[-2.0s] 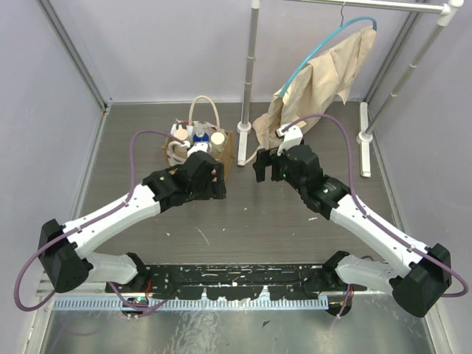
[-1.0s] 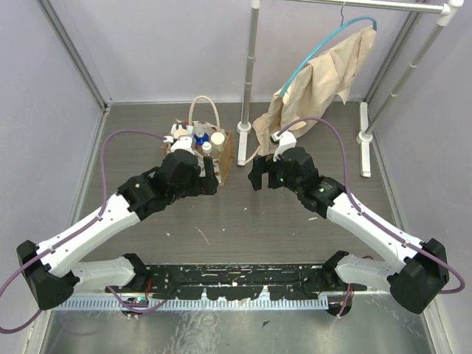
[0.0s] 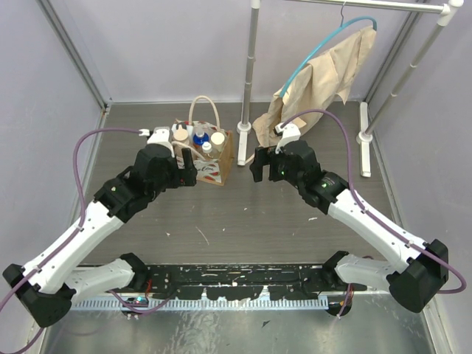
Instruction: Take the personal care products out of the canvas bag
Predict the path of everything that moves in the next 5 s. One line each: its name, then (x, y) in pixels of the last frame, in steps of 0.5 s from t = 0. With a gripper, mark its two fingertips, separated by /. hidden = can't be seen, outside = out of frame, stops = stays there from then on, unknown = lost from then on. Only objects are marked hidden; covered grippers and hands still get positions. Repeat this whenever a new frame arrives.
canvas bag: (201, 150) (201, 150) (201, 150) (197, 168) stops
green bottle with cream cap: (217, 147) (217, 147) (217, 147) (209, 166) (209, 170) (209, 170) (209, 170) hidden hidden hidden (212, 165)
orange and blue pump bottle: (201, 143) (201, 143) (201, 143) (196, 159) stops
clear bottle of amber liquid: (209, 156) (209, 156) (209, 156) (196, 175) (195, 178) stops
white bottle with dark cap: (184, 136) hidden hidden (183, 149) stops
tall beige bottle: (184, 146) hidden hidden (176, 161) stops
robot's left gripper: (168, 170)/(195, 170) (170, 149)/(196, 148) (183, 149)/(185, 149) (167, 172)/(169, 172) (141, 177)/(165, 171) (140, 179)/(166, 172) (144, 181)/(170, 175) (147, 181)/(173, 176) stops
robot's right gripper: (251, 167)/(277, 161) (252, 163)/(278, 156) (252, 163)/(278, 156) (212, 150)/(234, 142) (186, 162)/(203, 152) (192, 161)/(209, 151) (204, 165)/(220, 157) (202, 169)/(218, 159) (200, 170)/(214, 159) (200, 169)/(212, 161) (204, 164)/(216, 155)

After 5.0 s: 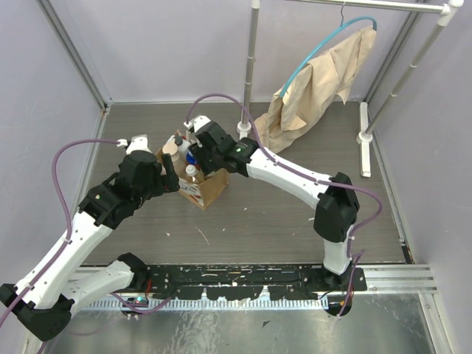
canvas bag: (196, 172) (196, 172) (196, 172) (196, 172) (196, 172) (196, 172) (198, 170) (192, 175) (188, 178) stops
green bottle with cream cap: (210, 167) (236, 146) (240, 185) (251, 195) (256, 194) (264, 195) stops
orange and blue pump bottle: (196, 162) (196, 162) (196, 162) (198, 162) (199, 162) hidden (201, 162) (194, 169) stops
clear bottle of amber liquid: (195, 178) (195, 178) (195, 178) (195, 178) hidden hidden hidden hidden (183, 185) stops
robot's left gripper: (150, 182)/(176, 177) (152, 183)/(178, 178) (156, 183)/(182, 177) (173, 177)/(196, 174) (185, 174)/(208, 172) (188, 172)/(204, 171) (190, 169)/(196, 169) (172, 185)/(178, 184) (153, 191)/(174, 188) (157, 189)/(175, 185) (170, 188)/(186, 185)
robot's right gripper: (204, 165)/(216, 156) (229, 131)/(246, 123) (231, 167)/(245, 159) (242, 183)/(255, 176) (248, 183)/(262, 176) (250, 181)/(267, 173) (249, 176)/(267, 169) (240, 174)/(256, 167) (194, 175)/(208, 163) (183, 170)/(195, 160) (185, 167)/(197, 158)

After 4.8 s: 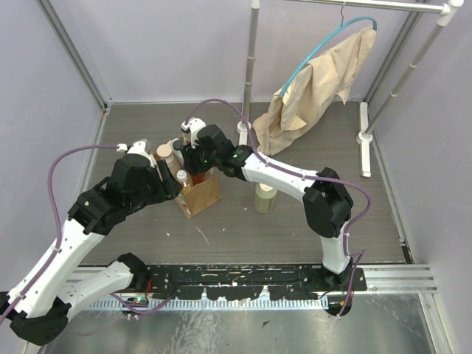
orange and blue pump bottle: (195, 172) (195, 172) (195, 172) (195, 172) (198, 171) (213, 161) (234, 158) (256, 163) (265, 168) (265, 171) (266, 172)
clear bottle of amber liquid: (185, 184) hidden (185, 184) (185, 184) (185, 184) (186, 182) (188, 183) (195, 199) (202, 215) (212, 216) (233, 203)
robot's left gripper: (164, 189)/(181, 186) (175, 184)/(191, 180) (174, 180)/(191, 176) (177, 178)/(184, 177) (176, 180)/(184, 180) (174, 178)/(182, 178) (183, 166)/(191, 167) (188, 175)/(197, 177) (194, 191)/(202, 193) (208, 198)/(216, 200) (232, 192)/(239, 194)
robot's right gripper: (186, 168)/(197, 160) (187, 161)/(195, 155) (188, 159)/(195, 154) (188, 159)/(195, 154) (193, 164)/(200, 158) (202, 148)/(211, 142) (229, 141)/(238, 134) (253, 150)/(262, 146) (262, 157)/(271, 154) (261, 159)/(270, 156) (253, 158)/(276, 153)

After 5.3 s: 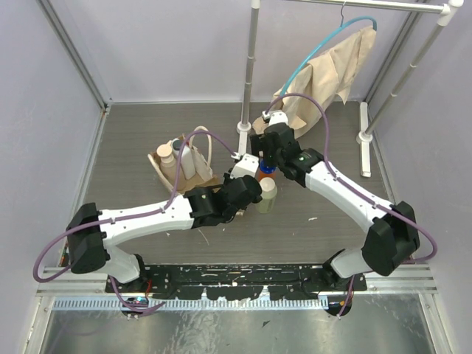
white bottle with dark cap: (184, 158) (184, 158) (184, 158) (184, 158) (184, 158) (184, 158) (184, 158) (186, 159) (192, 153) (206, 132) (234, 135)
robot's left gripper: (237, 187)/(244, 190) (232, 182)/(251, 188) (194, 167)/(213, 167) (157, 167)/(168, 163) (150, 172)/(161, 168) (149, 177)/(161, 173) (150, 178)/(162, 173) (148, 178)/(162, 173) (147, 180)/(161, 174) (148, 182)/(162, 177) (149, 183)/(164, 177)
robot's right gripper: (256, 157)/(280, 152) (259, 151)/(284, 147) (238, 143)/(258, 135) (204, 139)/(221, 129) (181, 147)/(196, 137) (177, 160)/(191, 150) (175, 159)/(188, 149) (172, 156)/(182, 147) (182, 156)/(192, 147) (197, 117)/(211, 106) (227, 122)/(242, 114)

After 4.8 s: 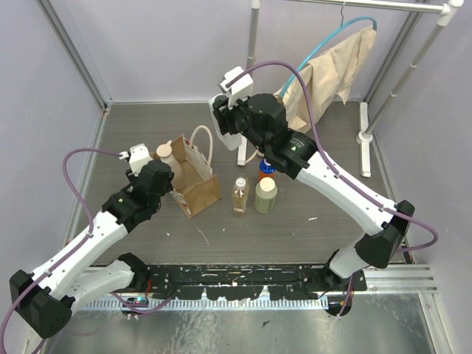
orange and blue pump bottle: (267, 172) (276, 177) (296, 192) (296, 193) (296, 192) (296, 192) (296, 192) (298, 191) (297, 190) (298, 189) (304, 185)
white bottle with dark cap: (225, 122) (248, 154) (253, 166) (253, 171) (254, 173) stops
tall beige bottle: (171, 166) (171, 166) (171, 166) hidden (171, 166) (174, 161) (175, 144) (166, 149) (168, 174) (184, 194) (202, 209)
robot's left gripper: (149, 182)/(164, 177) (150, 183)/(165, 177) (150, 177)/(167, 171) (151, 163)/(175, 157) (154, 159)/(177, 155) (159, 151)/(172, 149) (153, 123)/(168, 121) (131, 116)/(148, 113) (137, 147)/(153, 144) (158, 169)/(171, 168) (179, 187)/(193, 188)
robot's right gripper: (215, 110)/(231, 101) (241, 141)/(254, 134) (247, 151)/(260, 146) (246, 159)/(259, 154) (242, 157)/(261, 150) (263, 152)/(288, 150) (289, 170)/(308, 188) (297, 169)/(310, 193) (292, 183)/(300, 202) (294, 185)/(300, 202) (298, 185)/(304, 199)

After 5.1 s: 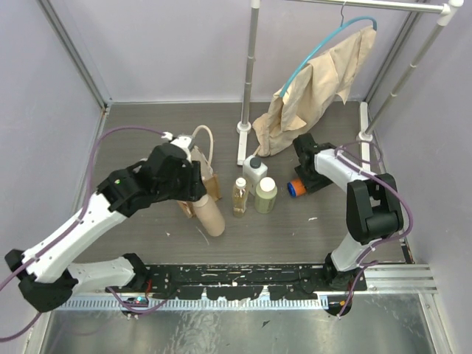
canvas bag: (188, 178) (185, 176) (184, 174) (183, 173) (182, 173) (182, 173) (182, 172) (181, 171) stops
orange and blue pump bottle: (305, 184) (302, 176) (303, 170) (307, 168) (321, 165) (337, 165) (314, 149) (302, 99) (295, 85) hidden (336, 108)
white bottle with dark cap: (254, 174) (254, 174) (260, 167) hidden (273, 166) stops
tall beige bottle: (207, 212) (216, 208) (218, 201) (219, 200) (221, 198) (221, 198) (220, 199) (219, 200) stops
robot's left gripper: (190, 187)/(203, 189) (204, 184)/(218, 187) (207, 180)/(221, 183) (208, 178)/(222, 181) (211, 176)/(224, 179) (211, 176)/(224, 179) (211, 177)/(224, 179) (208, 176)/(222, 178) (207, 177)/(221, 180) (204, 177)/(218, 179) (204, 176)/(218, 179)
robot's right gripper: (303, 179)/(311, 192) (304, 165)/(317, 175) (299, 168)/(311, 178) (299, 166)/(310, 177) (310, 162)/(322, 175) (328, 171)/(341, 184) (299, 152)/(315, 161) (279, 95)/(296, 106) (284, 95)/(302, 103) (271, 82)/(291, 84) (321, 117)/(343, 118)

